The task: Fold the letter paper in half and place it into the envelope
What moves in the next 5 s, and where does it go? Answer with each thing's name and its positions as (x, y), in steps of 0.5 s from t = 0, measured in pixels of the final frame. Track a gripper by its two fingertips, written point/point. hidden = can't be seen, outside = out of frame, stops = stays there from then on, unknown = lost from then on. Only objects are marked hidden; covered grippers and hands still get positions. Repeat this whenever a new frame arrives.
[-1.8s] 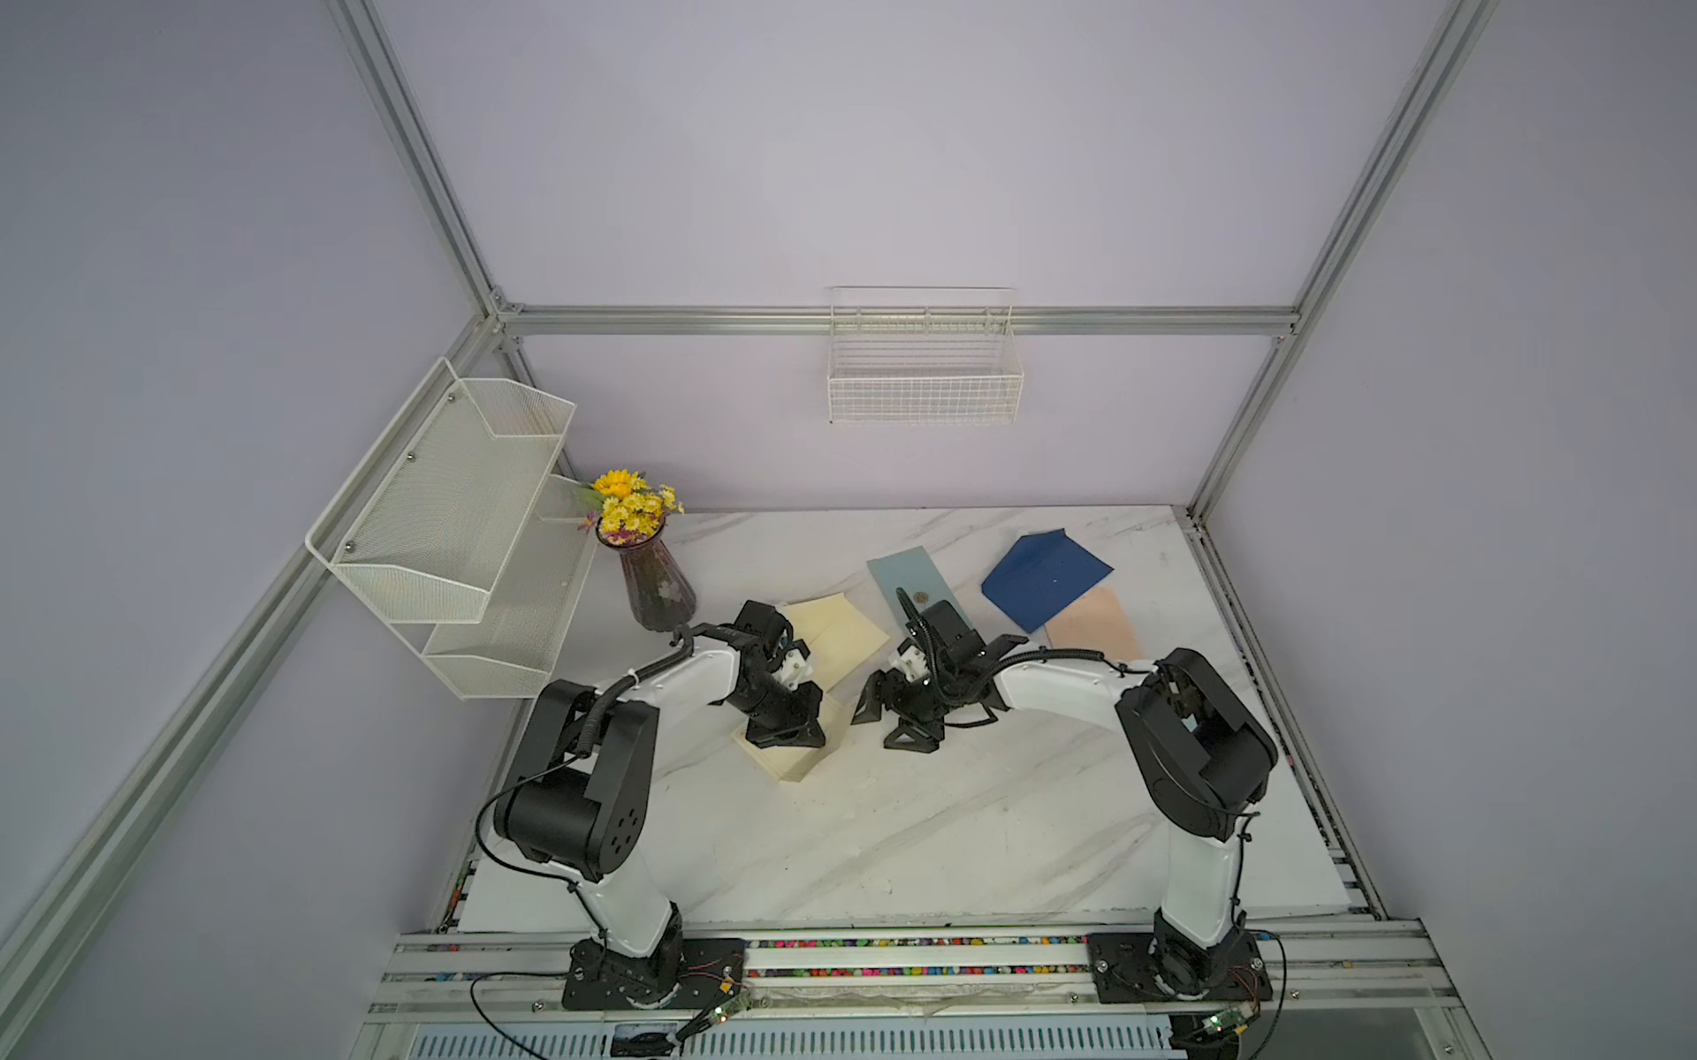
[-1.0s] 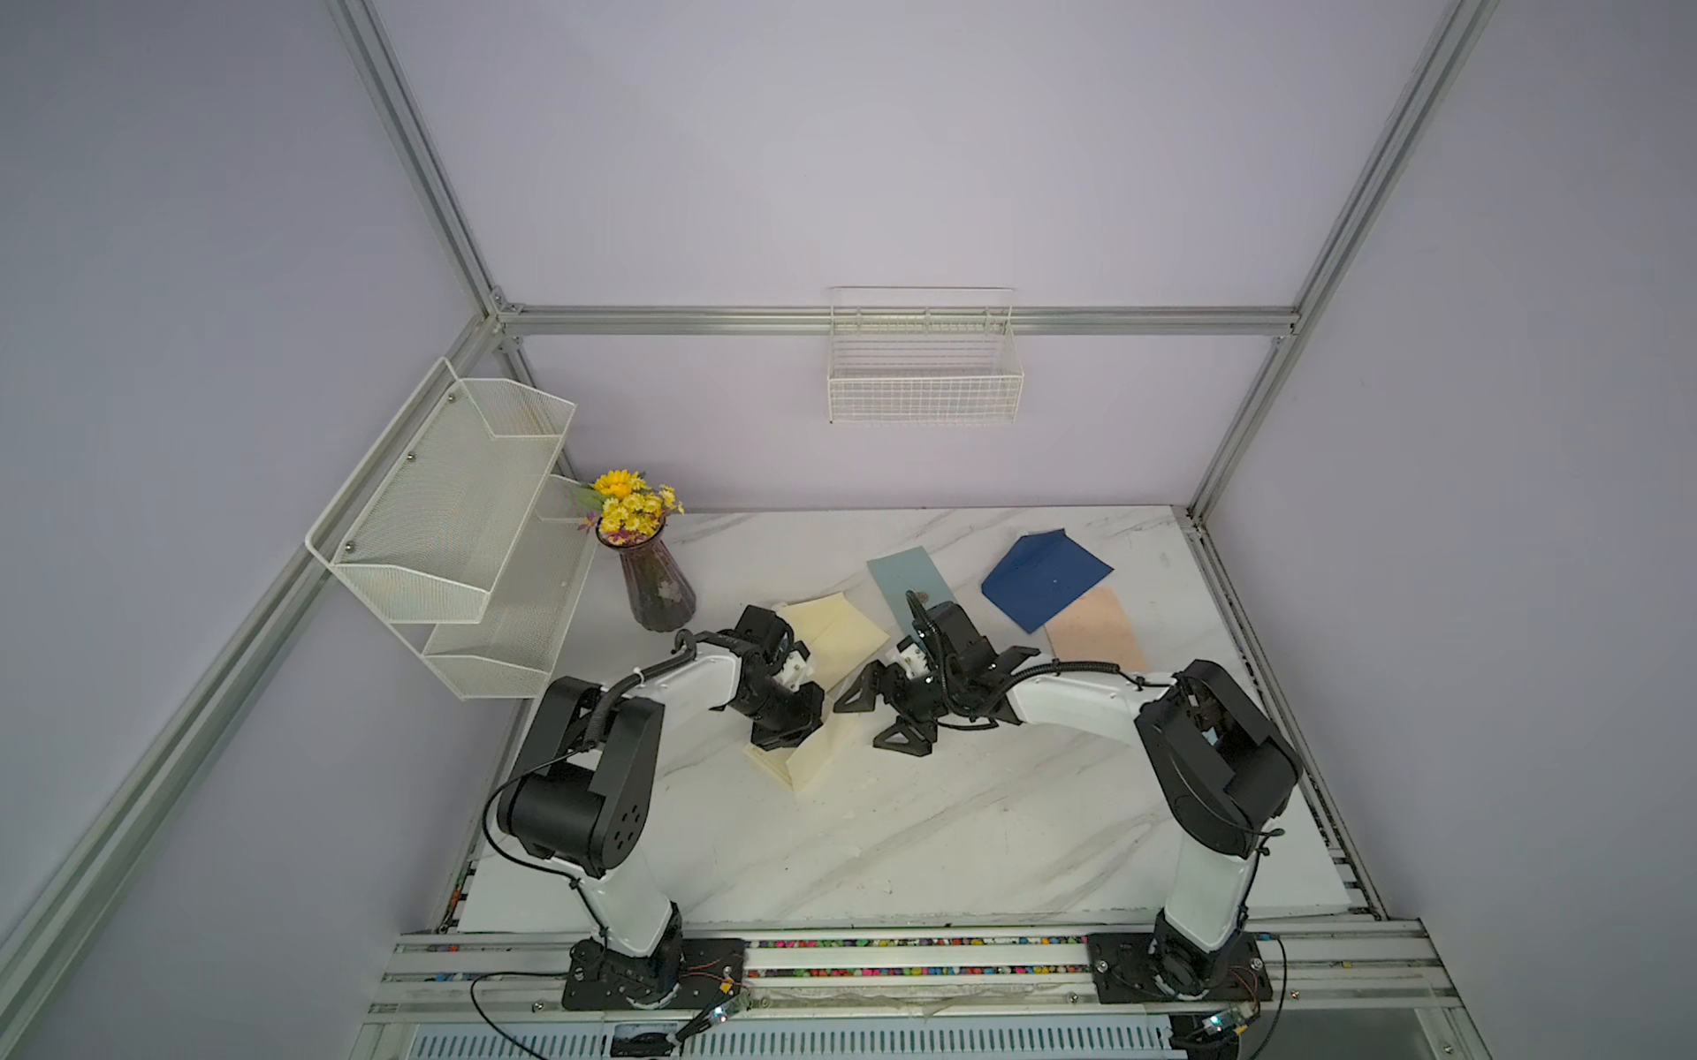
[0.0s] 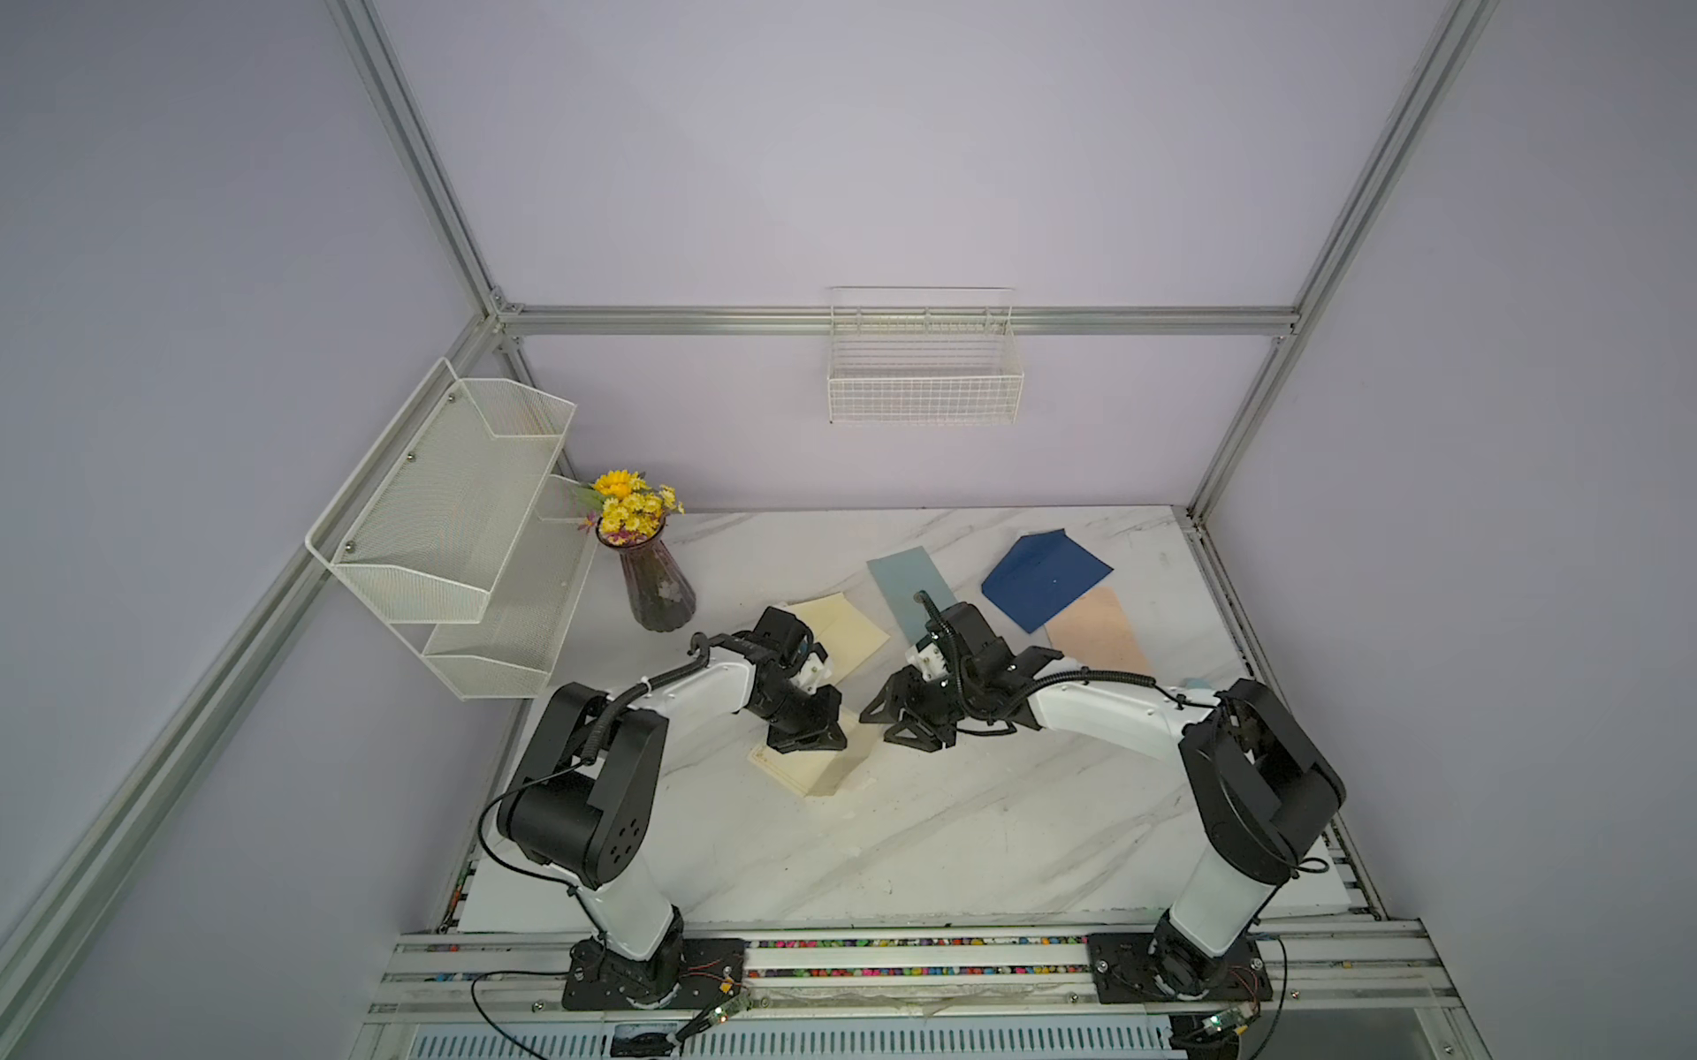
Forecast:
cream letter paper: (819, 750) (840, 747) (892, 719) (896, 746) stops
robot's left gripper: (844, 745)/(845, 745) (841, 736)/(842, 736) (834, 716)/(846, 715) (852, 707)/(853, 707) (876, 736)/(877, 736) (878, 732)/(879, 732) (880, 732)/(881, 732) (847, 712)/(848, 712) (844, 702)/(844, 702) (857, 712)/(858, 712) (861, 717)/(862, 717)
robot's right gripper: (860, 718)/(884, 738) (891, 742)/(893, 743) (951, 703)/(953, 704) (961, 715)/(962, 715) (960, 716)/(962, 716) (931, 698)/(955, 726) (901, 664)/(927, 706) (895, 676)/(926, 715) (908, 691)/(948, 725) (894, 727)/(937, 759) (881, 726)/(917, 758)

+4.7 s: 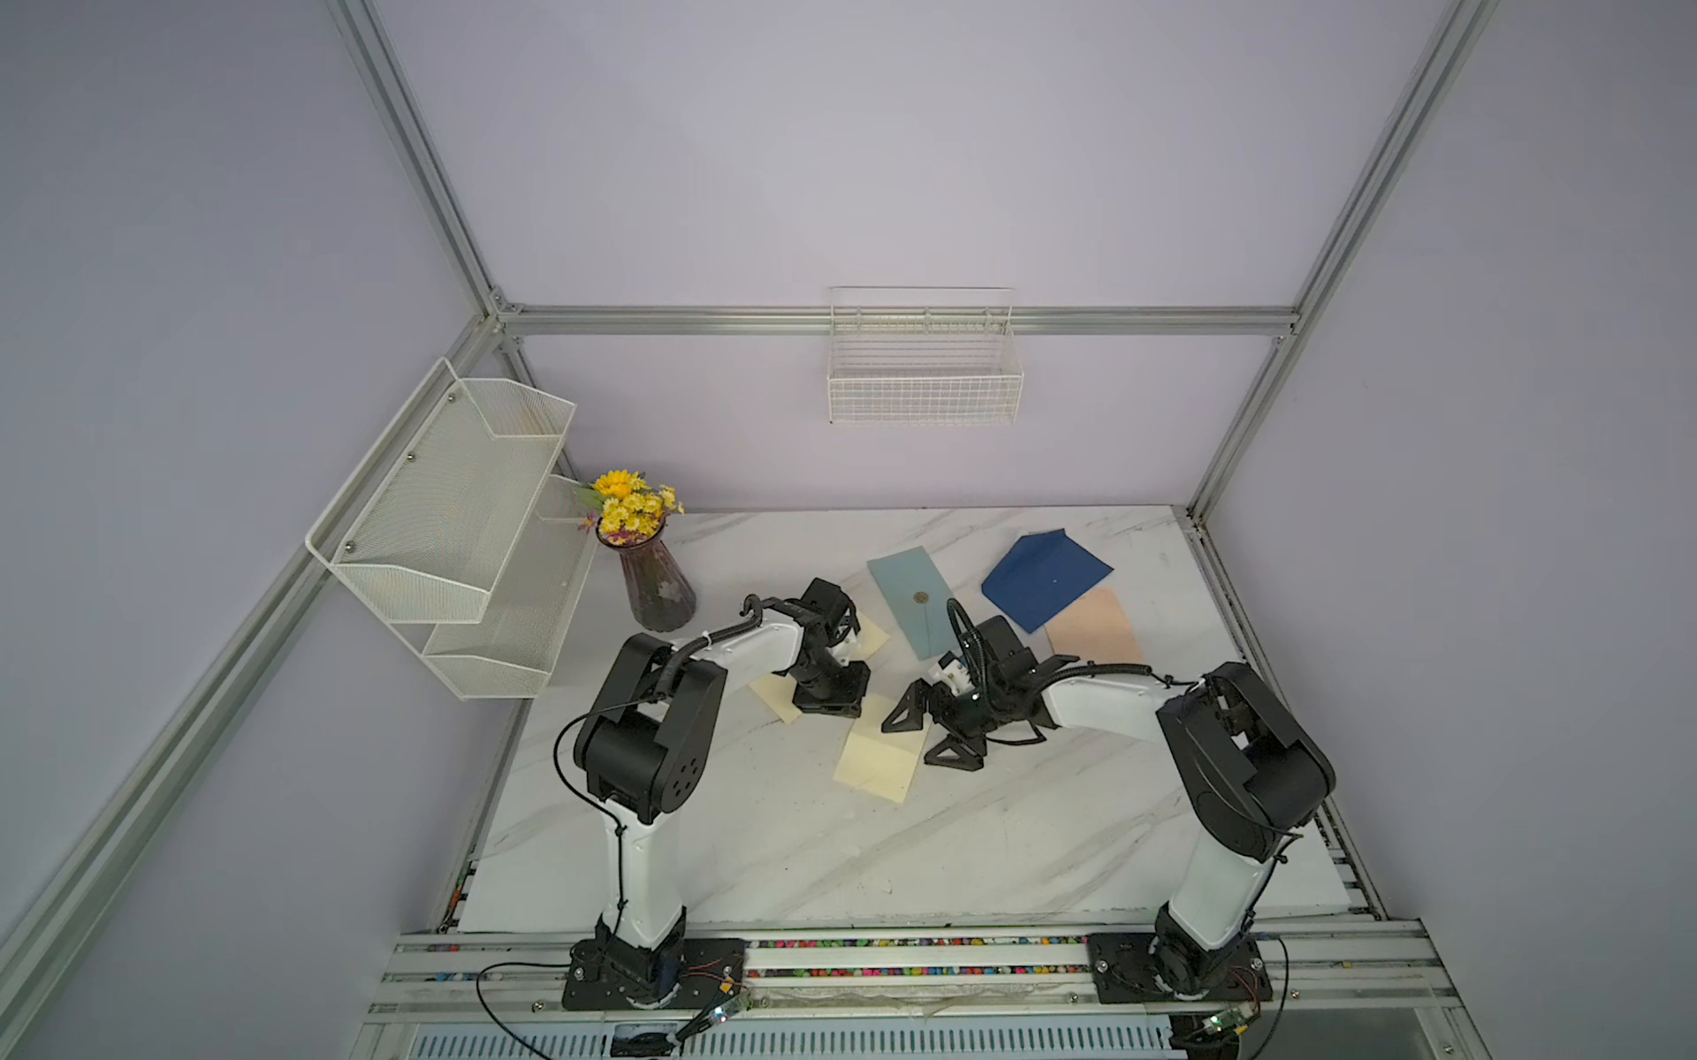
cream letter paper: (883, 747) (888, 750) (883, 725) (875, 661) (885, 620) (888, 611) (884, 598) (874, 608) (868, 614) (862, 617) (859, 624)
robot's left gripper: (859, 714)/(859, 714) (862, 718)/(863, 718) (844, 703)/(878, 703) (835, 649)/(891, 633) (839, 644)/(878, 601) (856, 633)/(879, 586) (870, 603)/(873, 595) (872, 596)/(872, 596) (873, 593)/(873, 592) (872, 593)/(873, 592) (870, 609)/(870, 609)
robot's right gripper: (884, 729)/(926, 761) (887, 730)/(918, 757) (907, 739)/(908, 740) (886, 648)/(888, 649) (903, 605)/(903, 607) (901, 606)/(902, 608) (900, 606)/(901, 608) (895, 596)/(900, 620) (882, 619)/(883, 624) stops

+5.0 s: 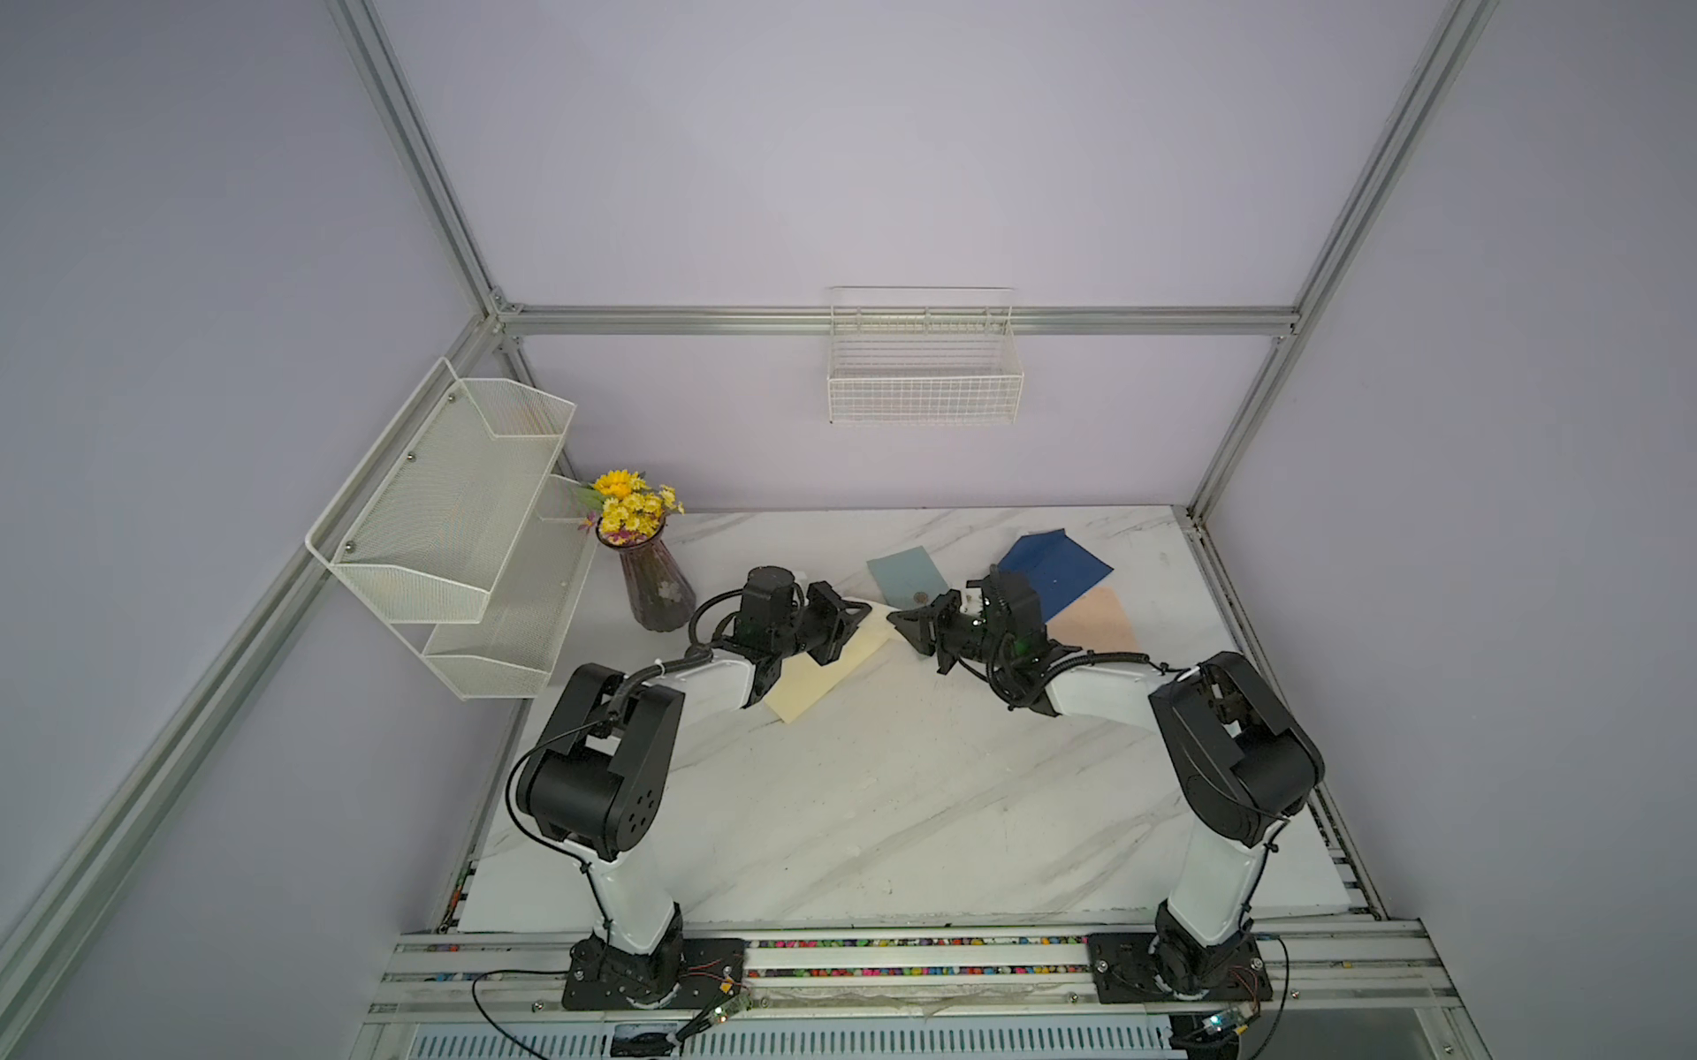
cream letter paper: (859, 625) (864, 620) (875, 615) (875, 621) (877, 626) (879, 633) (877, 637) (873, 638) (872, 637) (883, 638) (892, 639)
robot's right gripper: (889, 617)/(889, 619) (896, 607)/(900, 629) (904, 617)/(904, 618) (907, 607)/(909, 623) (912, 612)/(913, 614) (919, 610)/(920, 613) (920, 611)/(922, 626) (910, 596)/(933, 638) (893, 613)/(918, 652) (888, 628)/(906, 657) (900, 637)/(906, 647)

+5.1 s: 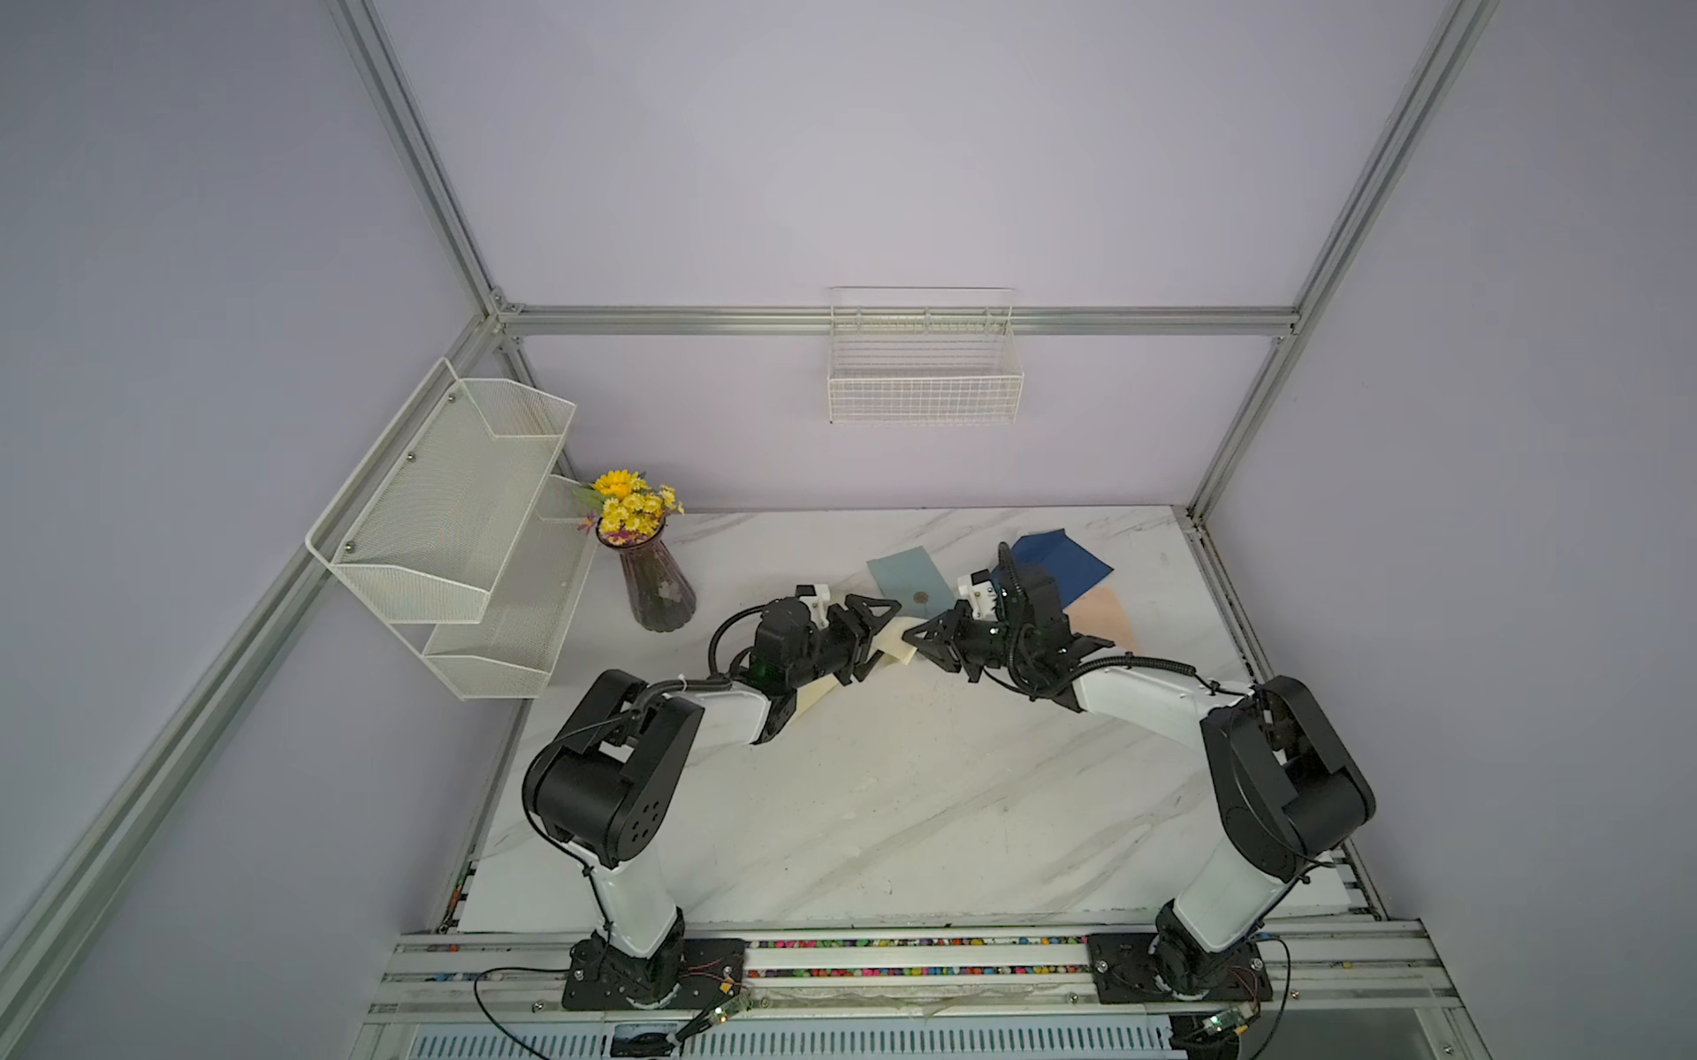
cream letter paper: (894, 639) (899, 635) (899, 641) (898, 638) (896, 623) (886, 580) (880, 564) (885, 568) (890, 569) (897, 574) (894, 591)
robot's left gripper: (889, 640)/(899, 606) (857, 647)/(885, 613) (878, 631)/(891, 614) (885, 634)/(885, 633) (883, 608)/(884, 607) (870, 573)/(870, 572) (863, 557)/(864, 556) (871, 560)/(871, 559) (872, 563)/(873, 562) (831, 593)/(873, 554) (774, 608)/(832, 584)
robot's right gripper: (905, 635)/(908, 640) (917, 630)/(918, 631) (914, 642)/(915, 644) (912, 644)/(913, 645) (904, 609)/(923, 650) (912, 576)/(918, 631) (899, 551)/(893, 589) (893, 562)/(890, 577) (879, 564)/(879, 566) (891, 573)/(891, 574) (888, 591)/(888, 593)

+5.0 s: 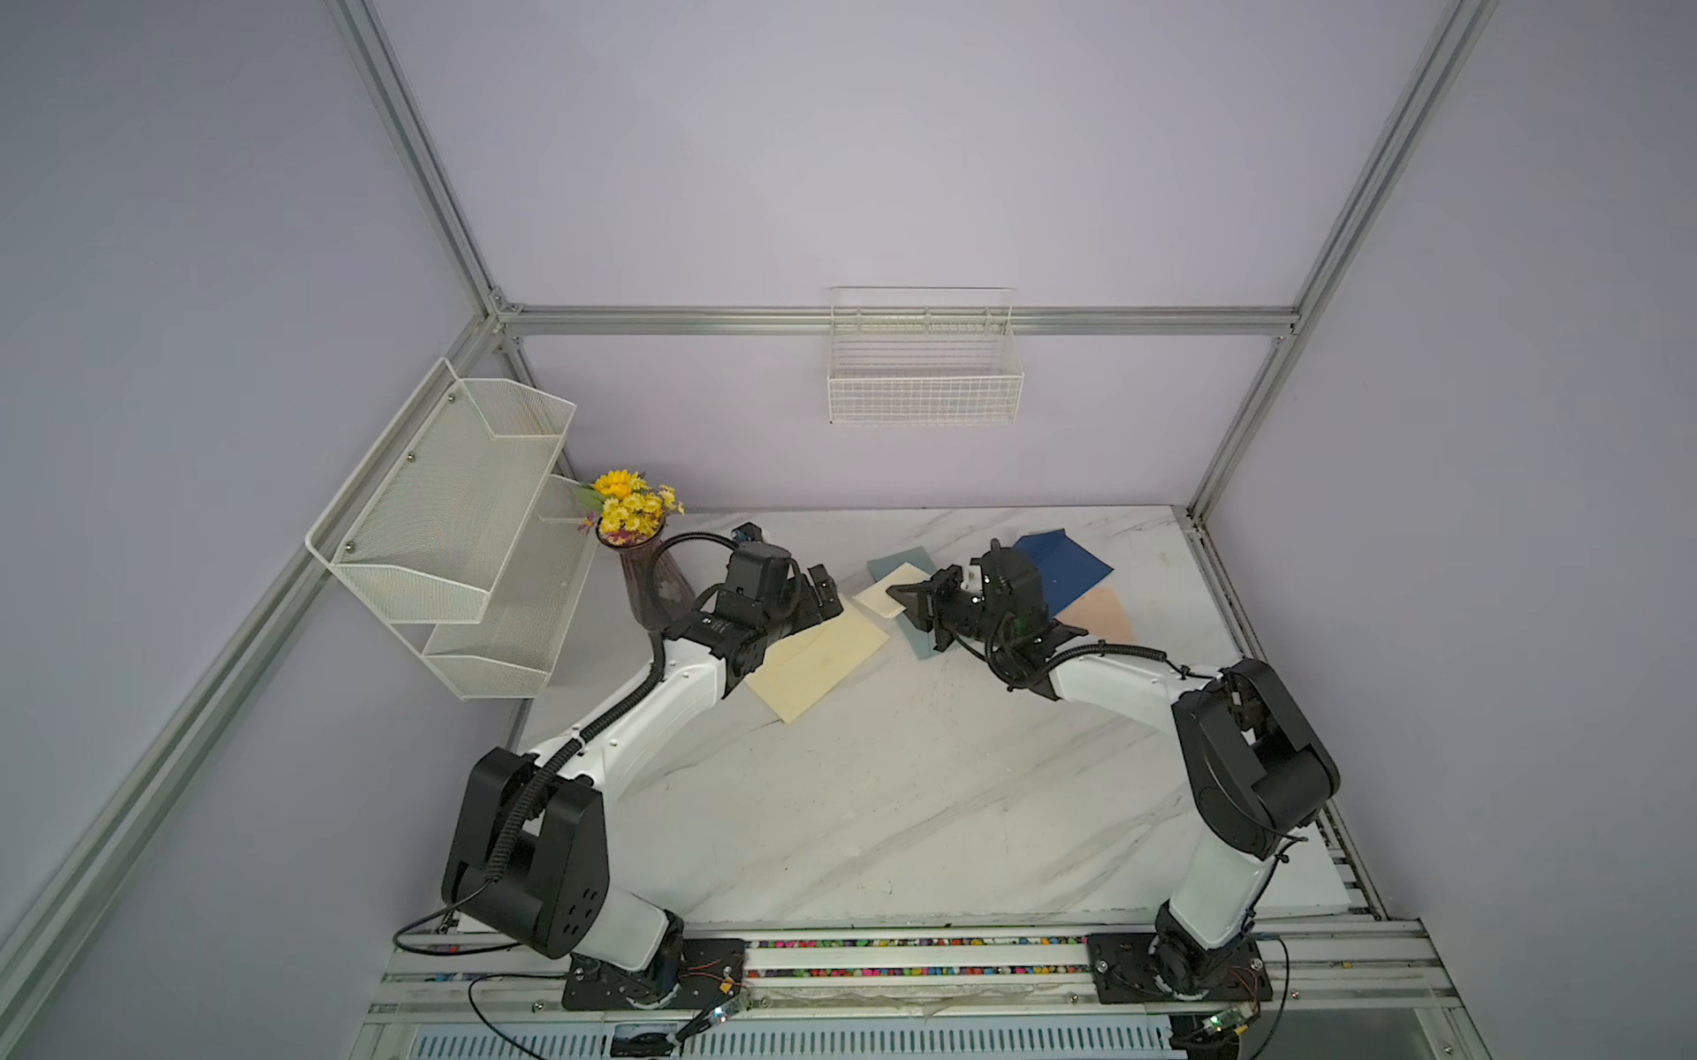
cream letter paper: (894, 591) (891, 599) (912, 609) (917, 612) (925, 615) (925, 636) (890, 648) stops
pale yellow envelope: (809, 655) (809, 655) (809, 655) (809, 655) (819, 639) (825, 639) (857, 648) stops
robot's left gripper: (774, 608)/(832, 584) (751, 608)/(814, 603) (750, 613)/(805, 611) (769, 628)/(806, 625) (784, 631)/(785, 630) (798, 622)/(799, 622) (842, 630)/(843, 630) (866, 636)/(868, 636) (880, 639)/(881, 639) stops
robot's right gripper: (888, 591)/(888, 593) (882, 599)/(884, 601) (908, 612)/(909, 614) (913, 615)/(914, 616) (922, 617)/(923, 619) (921, 641)/(922, 642) (888, 652)/(889, 653) (867, 649)/(868, 650) (863, 648)/(865, 649) (855, 647)/(857, 648) (867, 646)/(877, 655)

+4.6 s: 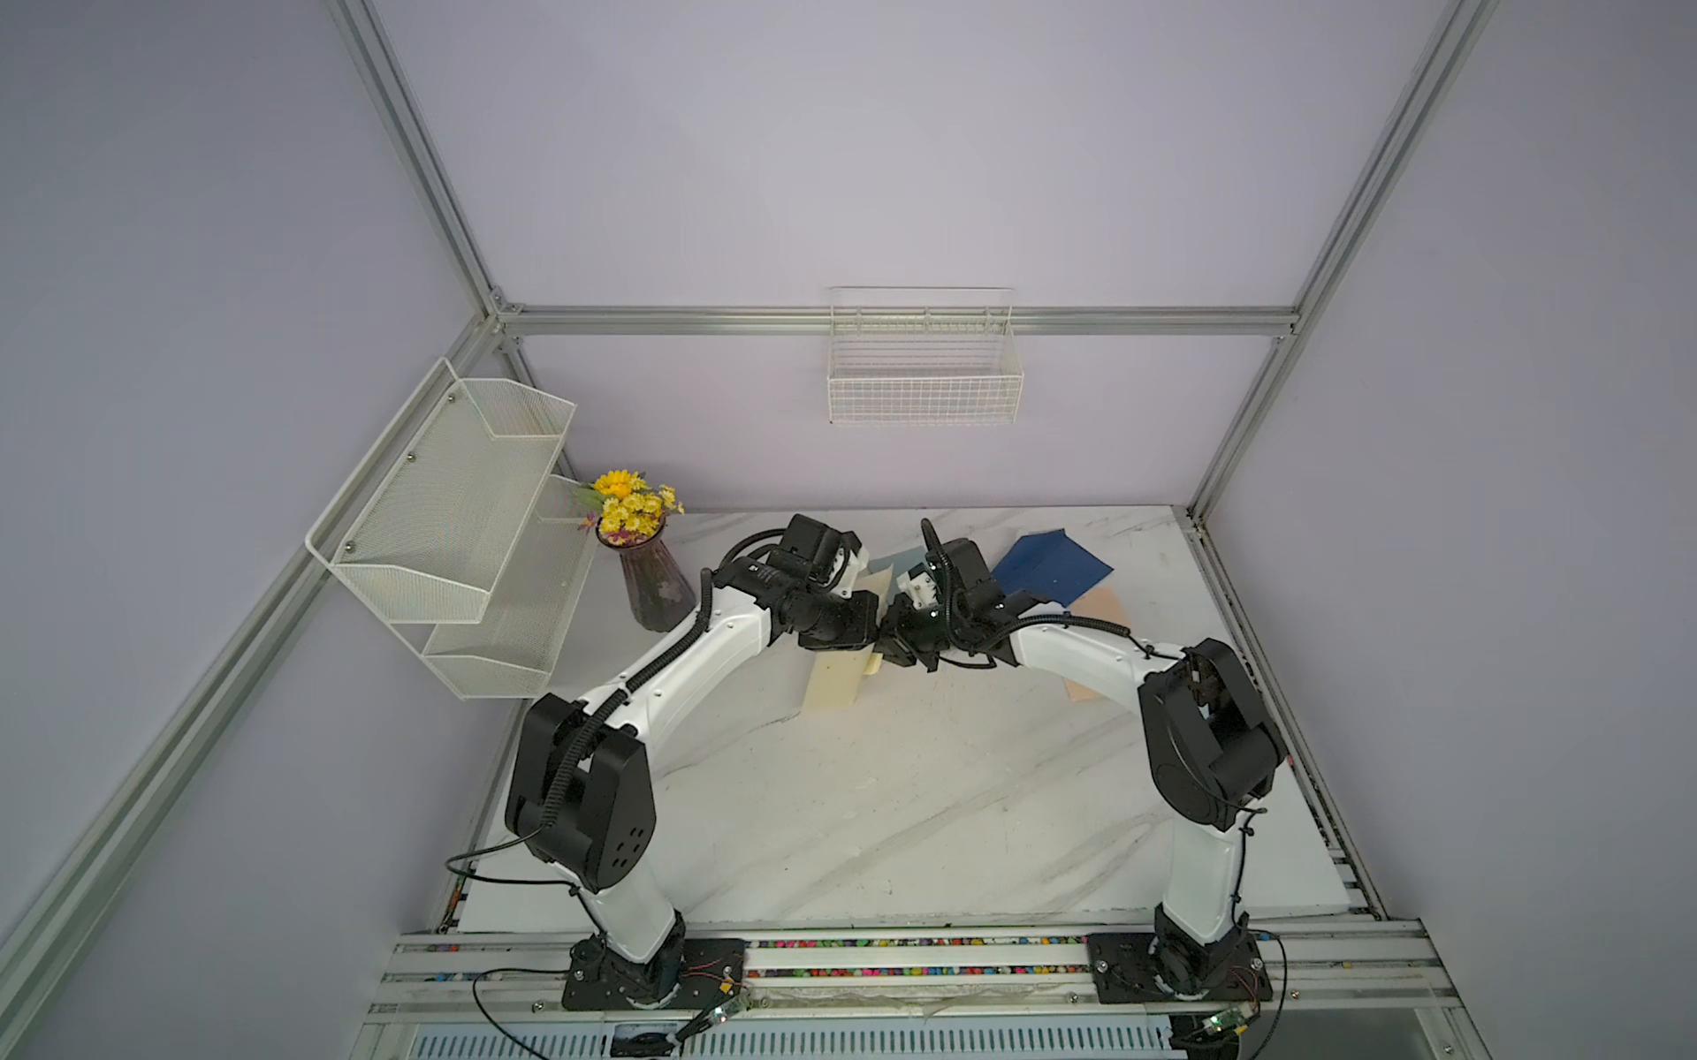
pale yellow envelope: (846, 644) (857, 643) (868, 642) (870, 635) (867, 625) (867, 613) (866, 626) (865, 639) (872, 642) (882, 664) (877, 697)
robot's left gripper: (880, 637)/(881, 637) (887, 632)/(888, 632) (889, 633)/(890, 633) (895, 638)/(896, 638) (875, 611)/(876, 610) (864, 604)/(865, 604) (865, 617)/(866, 617) (870, 615)/(871, 615) (871, 624)/(871, 623) (868, 651)/(869, 651) (841, 696)/(842, 695)
robot's right gripper: (855, 645)/(860, 649) (869, 646)/(880, 656) (879, 649)/(880, 650) (872, 656)/(873, 657) (862, 632)/(893, 658) (866, 623)/(907, 655) (864, 628)/(909, 657) (865, 630)/(911, 657) (883, 610)/(929, 639) (896, 619)/(944, 646) (898, 634)/(947, 661)

